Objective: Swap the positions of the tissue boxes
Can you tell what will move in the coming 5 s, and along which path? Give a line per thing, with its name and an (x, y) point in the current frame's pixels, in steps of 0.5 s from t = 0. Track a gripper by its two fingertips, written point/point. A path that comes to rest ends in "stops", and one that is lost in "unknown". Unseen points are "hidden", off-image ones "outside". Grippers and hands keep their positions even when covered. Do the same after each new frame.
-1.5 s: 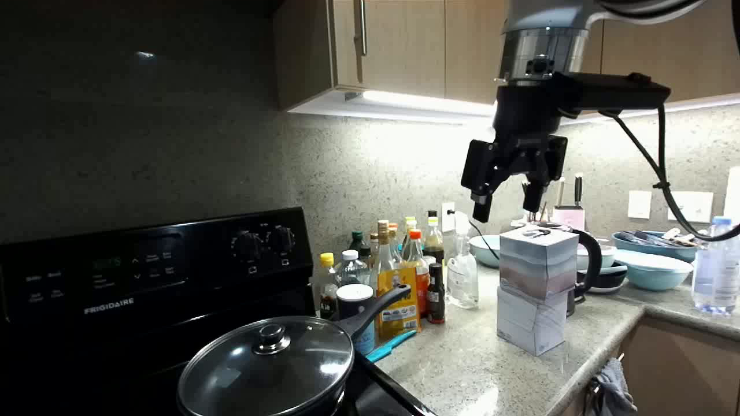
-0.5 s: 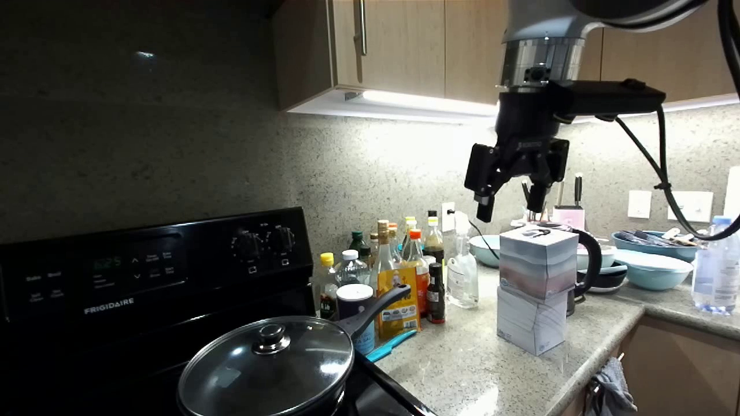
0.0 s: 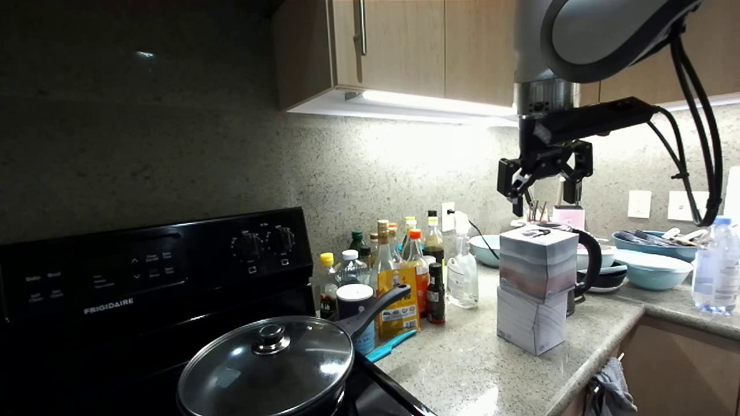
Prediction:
pastel striped tissue box: (538, 261) (538, 261) (538, 261) (538, 261) (538, 261) (537, 261) (528, 255) (518, 247) (495, 277) (491, 286) (487, 306)
gripper: (569, 203)/(521, 215) (569, 203)/(521, 215) (556, 208)/(513, 220) (544, 215)/(503, 228) (546, 226)/(508, 239) (540, 243)/(514, 253) (516, 237)/(508, 240) (493, 225)/(488, 227) (470, 252)/(465, 253) (467, 255)/(463, 257) (453, 282)/(449, 283)

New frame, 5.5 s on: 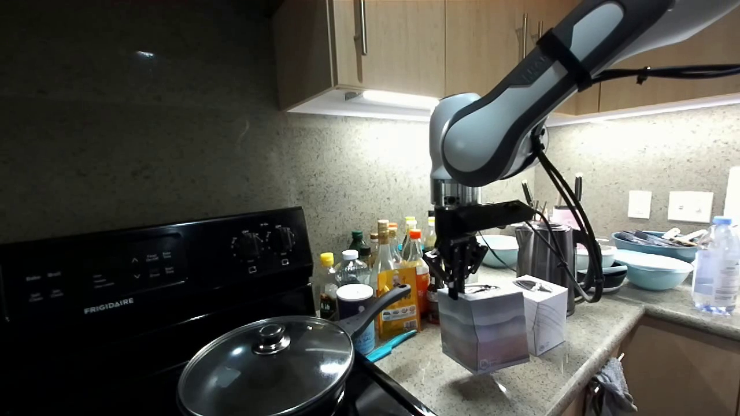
pastel striped tissue box: (482, 328) (487, 336) (492, 343) (496, 352) stops
white tissue box: (532, 314) (532, 314) (532, 314) (532, 314) (532, 314) (532, 314) (532, 314) (532, 314) (531, 314) (528, 313) (531, 294)
gripper: (459, 298)/(454, 299) (466, 307)/(462, 308) (467, 316)/(462, 318) (473, 306)/(452, 314) (485, 261)/(451, 273) (541, 241)/(511, 256) (553, 270)/(521, 282) (549, 275)/(517, 287) (546, 287)/(514, 298) (531, 298)/(512, 305) (522, 285)/(513, 288)

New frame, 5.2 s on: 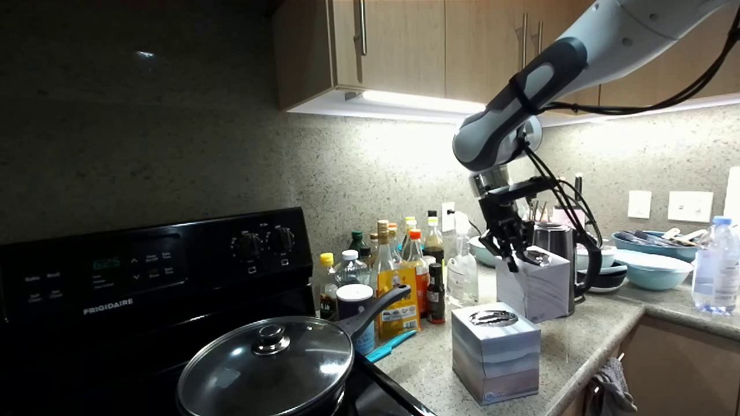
white tissue box: (533, 283) (510, 281) (487, 279) (463, 277) (475, 277) (509, 281) (513, 285) (504, 287) (490, 288) stops
gripper: (525, 270)/(517, 274) (527, 240)/(523, 242) (499, 238)/(495, 239) (445, 252)/(440, 252) (455, 256)/(449, 257) (492, 261)/(487, 263) (496, 266)/(491, 268) (487, 267)/(482, 268) (473, 266)/(468, 267) stops

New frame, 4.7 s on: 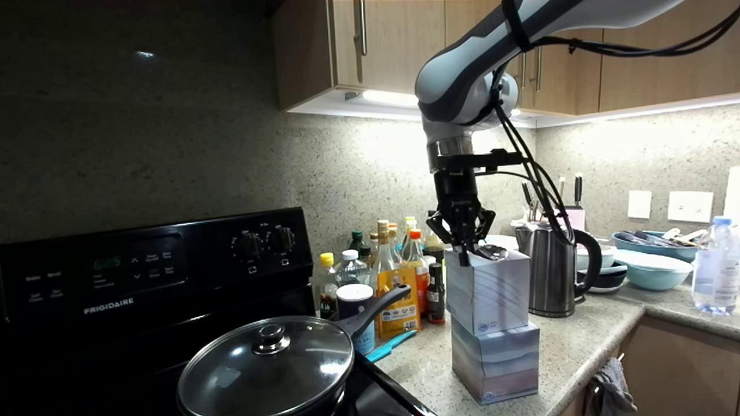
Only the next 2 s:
gripper: (472, 267)/(467, 267) (473, 266)/(468, 267) (484, 265)/(462, 268) (495, 247)/(454, 254) (493, 218)/(450, 224)

